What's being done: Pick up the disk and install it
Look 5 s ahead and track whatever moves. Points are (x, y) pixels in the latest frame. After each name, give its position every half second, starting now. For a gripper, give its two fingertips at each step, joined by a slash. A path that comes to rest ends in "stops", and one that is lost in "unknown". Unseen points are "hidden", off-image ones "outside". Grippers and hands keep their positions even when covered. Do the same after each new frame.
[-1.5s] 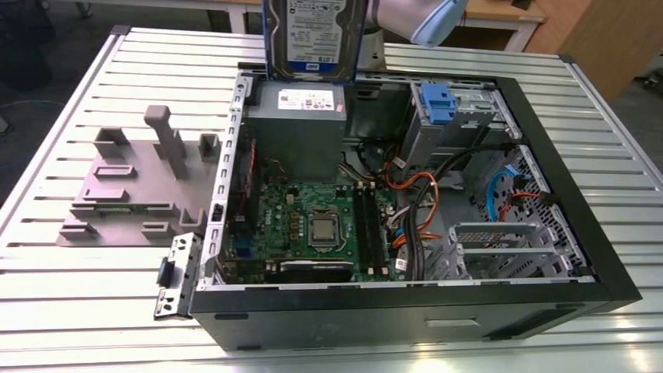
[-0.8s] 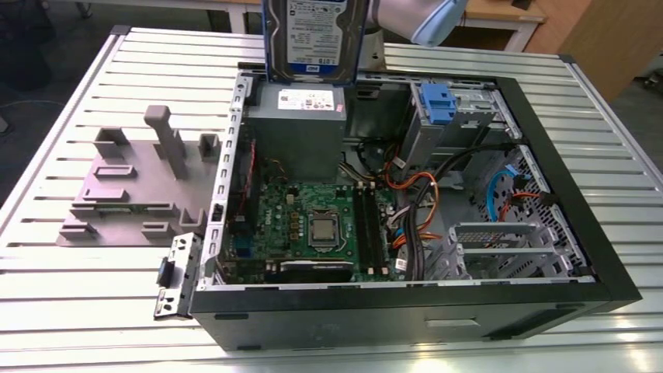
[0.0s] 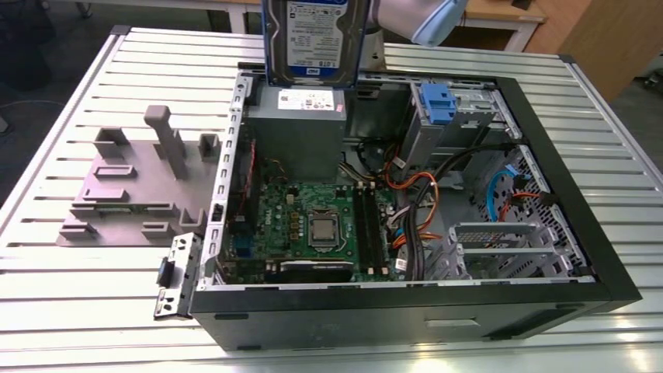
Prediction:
hard disk in blue caddy: (315, 26) (317, 27) (320, 28) (322, 30) (324, 31) (331, 31) (338, 32) (346, 32) (352, 32) stops
gripper: outside outside outside/(283, 0) outside/(287, 1) outside/(292, 1) outside/(299, 2) outside/(306, 3) outside/(314, 3) outside/(322, 4) outside/(327, 5) outside/(327, 5)

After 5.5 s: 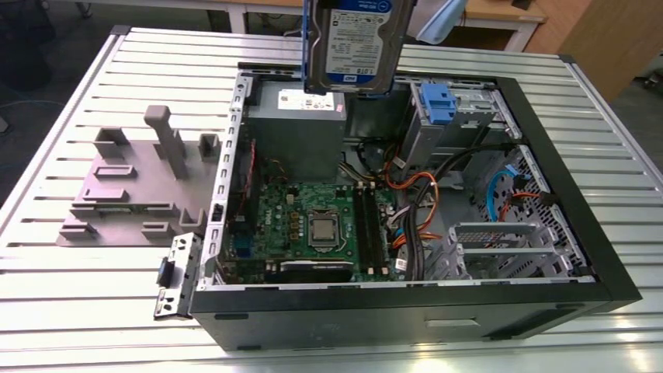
hard disk in blue caddy: (357, 32) (358, 35) (358, 39) (362, 40) (365, 42) (367, 46) (368, 49) (371, 50) (373, 52) stops
gripper: outside/(328, 5) outside/(328, 7) outside/(328, 11) outside/(331, 13) (333, 1)/(335, 15) (333, 6)/(335, 21) (335, 10)/(337, 25) (340, 11)/(342, 25) stops

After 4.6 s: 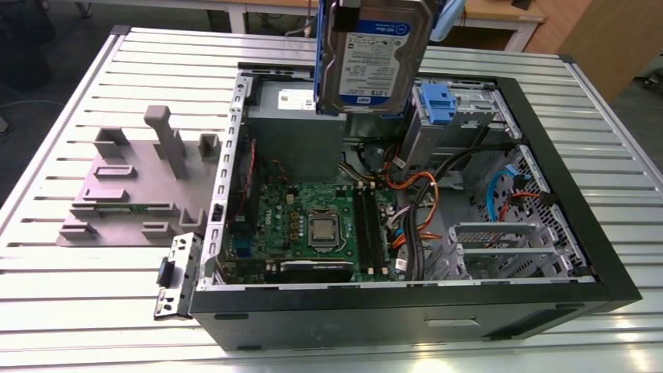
hard disk in blue caddy: (374, 54) (377, 55) (380, 55) (383, 57) (384, 59) (386, 62) (387, 66) (388, 71) (389, 75) (391, 80) (393, 84)
gripper: (342, 13)/(344, 28) (342, 15)/(344, 30) (345, 15)/(347, 30) (351, 15)/(354, 30) (353, 16)/(355, 31) (353, 20)/(356, 35) (354, 26)/(357, 42) (355, 32)/(358, 48) (356, 36)/(359, 54) (357, 41)/(359, 59) (357, 45)/(360, 63)

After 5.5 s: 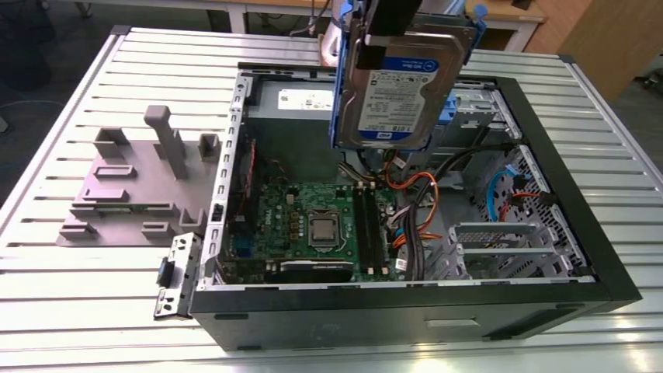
hard disk in blue caddy: (398, 86) (404, 87) (409, 89) (410, 93) (411, 98) (413, 102) (416, 107) (419, 112) (422, 117) (435, 118) (445, 119)
gripper: (364, 47)/(367, 65) (375, 47)/(379, 66) (376, 49)/(380, 67) (377, 53)/(381, 71) (378, 58)/(382, 77) (379, 63)/(383, 83) (380, 69)/(385, 90) (382, 75)/(386, 97) (387, 78)/(392, 100) (400, 79)/(405, 101) (413, 80)/(420, 102)

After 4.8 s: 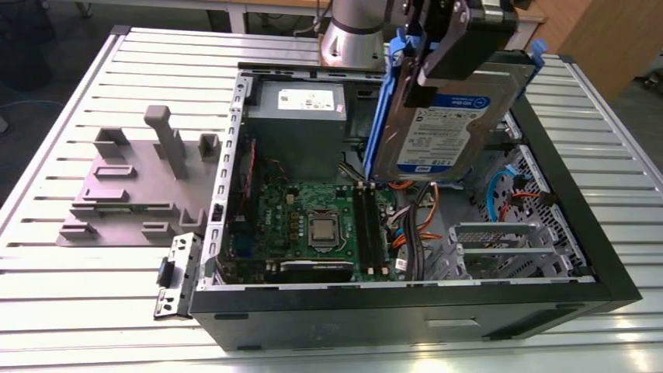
hard disk in blue caddy: (442, 119) (448, 120) (452, 123) (454, 126) (457, 132) (461, 138) (465, 144) (468, 149) (473, 152) (479, 155) (484, 157)
gripper: (408, 80)/(415, 102) (417, 81)/(424, 102) (418, 83)/(425, 105) (419, 87)/(426, 109) (421, 93)/(428, 115) (424, 99)/(431, 123) (427, 106)/(435, 131) (434, 111)/(442, 136) (441, 113)/(450, 138) (447, 115)/(456, 140) (451, 120)/(460, 145)

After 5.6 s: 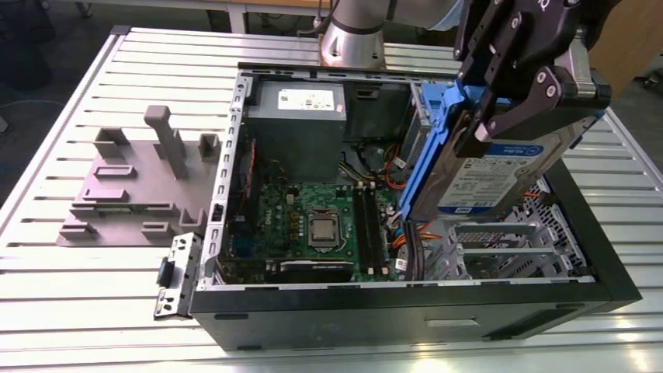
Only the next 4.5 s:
hard disk in blue caddy: (490, 161) (491, 162) (492, 163) (493, 164) (500, 165) (507, 166) (514, 167) (521, 168) (526, 170) (529, 171)
gripper: (457, 125)/(466, 151) (459, 127)/(468, 152) (459, 127)/(468, 153) (460, 128)/(470, 154) (469, 130)/(479, 155) (476, 131)/(487, 156) (483, 132)/(494, 157) (490, 133)/(502, 159) (496, 136)/(508, 161) (500, 139)/(512, 165)

